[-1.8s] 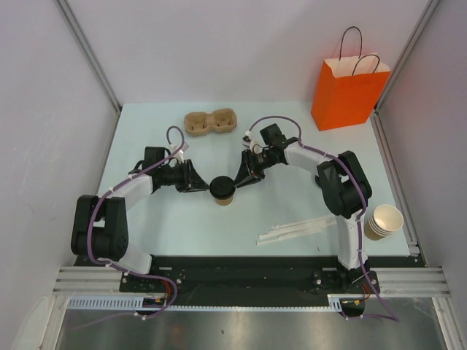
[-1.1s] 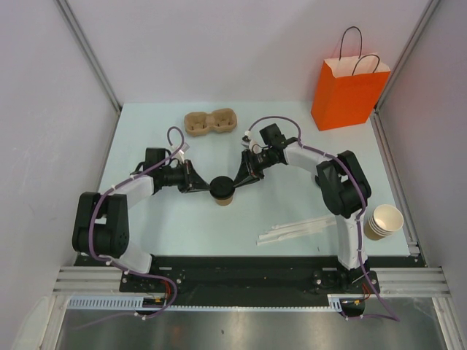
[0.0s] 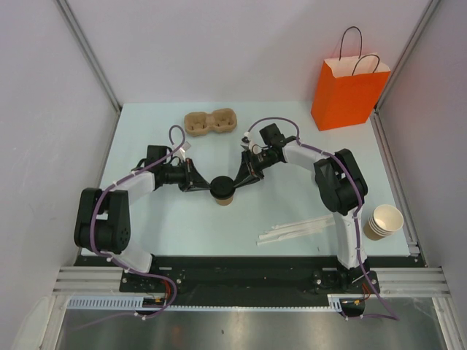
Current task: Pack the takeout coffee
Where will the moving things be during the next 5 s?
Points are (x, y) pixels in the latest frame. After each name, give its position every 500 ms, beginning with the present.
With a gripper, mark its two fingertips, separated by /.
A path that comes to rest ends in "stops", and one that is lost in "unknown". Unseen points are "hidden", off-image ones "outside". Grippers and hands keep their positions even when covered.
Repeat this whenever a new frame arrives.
robot's left gripper: (211, 188)/(212, 187) (212, 187)/(213, 187) (212, 186)/(213, 186) (211, 187)/(214, 185) (207, 182)/(213, 178) (202, 162)/(219, 169) (217, 169)/(232, 184) (218, 173)/(231, 187) (221, 173)/(234, 187) (216, 172)/(230, 186) (215, 174)/(230, 189)
robot's right gripper: (233, 186)/(235, 187) (235, 185)/(237, 186) (235, 182)/(238, 184) (235, 182)/(238, 185) (235, 178)/(241, 184) (246, 159)/(255, 166) (263, 150)/(273, 156) (265, 151)/(276, 156) stops

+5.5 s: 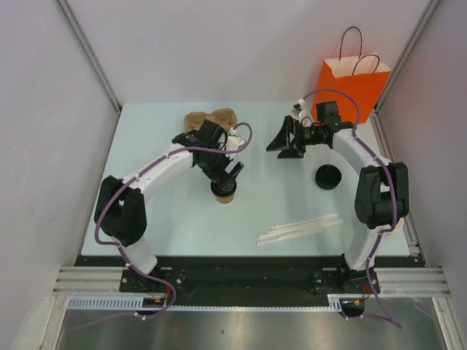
brown coffee cup with black lid: (224, 189) (224, 189) (193, 168) (163, 152) (155, 159) (156, 161) (157, 162) (157, 162) (157, 162) (157, 162) hidden
robot's left gripper: (216, 174)/(231, 189) (217, 176)/(232, 190) (209, 174)/(224, 185) (150, 141)/(168, 146) (146, 151)/(164, 154) (147, 154)/(166, 156) (136, 122)/(159, 127) (191, 103)/(200, 112) (201, 118)/(209, 123) (204, 123)/(211, 126) (207, 127)/(210, 128)

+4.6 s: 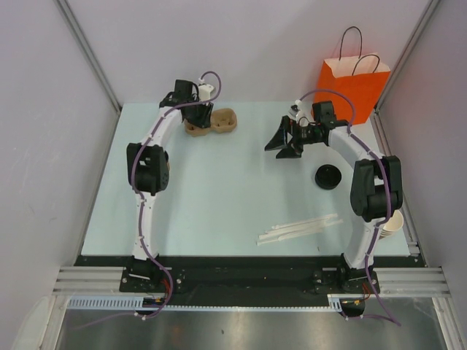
brown pulp cup carrier: (211, 121) (211, 121) (211, 121) (211, 121) (211, 121) (211, 121) (211, 107) (217, 114) (215, 116) (210, 105) (211, 115)
brown pulp cup carrier: (211, 122) (211, 122) (211, 122) (211, 122) (211, 122) (211, 122) (212, 109) (217, 115) (216, 118) (210, 106) (212, 117)
robot's left gripper: (204, 123)/(211, 126) (207, 127)/(210, 128) (208, 126)/(212, 127) (208, 125)/(210, 125) (208, 125)/(211, 126) (209, 126)/(209, 126) (210, 112)/(210, 112) (215, 118)/(215, 118) (213, 121)/(213, 121) (207, 109)/(207, 109) (212, 118)/(212, 118)
robot's right gripper: (266, 149)/(276, 156) (266, 150)/(276, 157) (265, 150)/(275, 158) (265, 150)/(275, 158) (265, 150)/(275, 158) (265, 150)/(275, 158) (265, 150)/(275, 158) (265, 147)/(275, 155) (258, 130)/(265, 135) (233, 125)/(238, 129) (227, 110)/(232, 113)

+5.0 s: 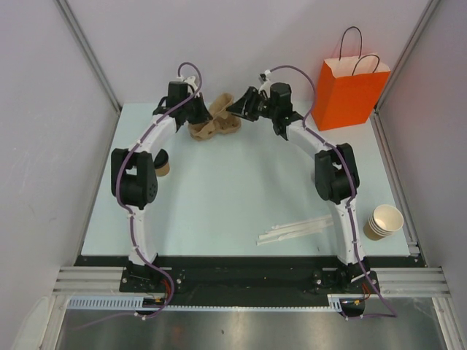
brown pulp cup carrier: (211, 115) (214, 113) (215, 112) (215, 112) (211, 110) (193, 108) (164, 107) (141, 140) (147, 194) (147, 199) (147, 200)
brown pulp cup carrier: (212, 117) (215, 115) (217, 114) (218, 113) (218, 112) (222, 112) (230, 113) (235, 113) (234, 111) stops
robot's left gripper: (212, 118)/(212, 118) (214, 116)/(214, 116) (216, 115)/(216, 115) (217, 115)/(217, 115) (211, 113)/(211, 113) (200, 111)/(200, 111) (188, 110)/(188, 110) (137, 150)/(137, 150) (144, 199)/(144, 199) (141, 202)/(148, 204) (152, 171)/(163, 179)
robot's right gripper: (227, 110)/(232, 113) (220, 117)/(224, 119) (216, 120)/(218, 121) (217, 120)/(217, 120) (220, 120)/(220, 120) (228, 115)/(228, 115) stops

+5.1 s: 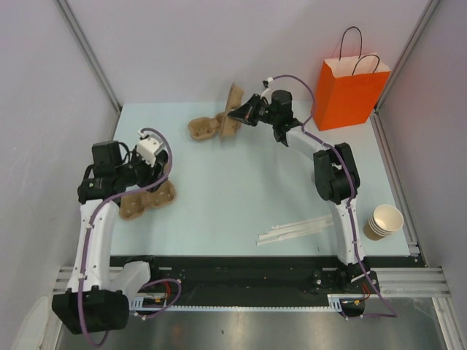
brown pulp cup carrier: (231, 111) (223, 113) (222, 116) (219, 117) (216, 118) (222, 113) (214, 107) (210, 112) (212, 118) (215, 123) (215, 125)
robot's left gripper: (156, 169)/(167, 177) (199, 129)/(207, 132) (216, 127)/(221, 129) (216, 127)/(220, 128) (213, 128)/(218, 129) (216, 129)/(216, 129) (200, 116)/(200, 116) (199, 115)/(199, 115) (200, 117)/(200, 117) (200, 117)/(202, 123) (200, 114)/(205, 129)
robot's right gripper: (228, 115)/(228, 115) (223, 118)/(223, 118) (220, 121)/(220, 121) (216, 123)/(216, 123) (216, 122)/(216, 122) (217, 121)/(217, 122) (247, 102)/(252, 109) (258, 100)/(263, 107) (264, 98)/(269, 106) stops

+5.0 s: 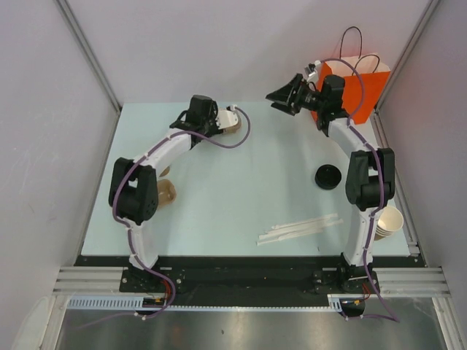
orange paper bag: (348, 92) (348, 92) (348, 92) (348, 92) (347, 92) (343, 92) (321, 97) (284, 116) (267, 147) (253, 174) (253, 174)
robot's left gripper: (200, 113)/(206, 128) (200, 104)/(215, 123) (201, 115)/(217, 133) (201, 117)/(217, 134) (200, 118)/(216, 134) (197, 118)/(214, 134) (191, 119)/(208, 133) (173, 120)/(191, 128) (155, 125)/(174, 130) (159, 130)/(177, 134) (159, 133)/(178, 139)
robot's right gripper: (267, 97)/(272, 104) (342, 58)/(357, 62) (353, 66)/(372, 70) (337, 65)/(355, 66) (347, 63)/(355, 63) (350, 60)/(350, 60) (330, 63)/(330, 63) (282, 71)/(282, 71) (252, 136)/(252, 136) (271, 164)/(273, 153) (298, 122)/(310, 105)

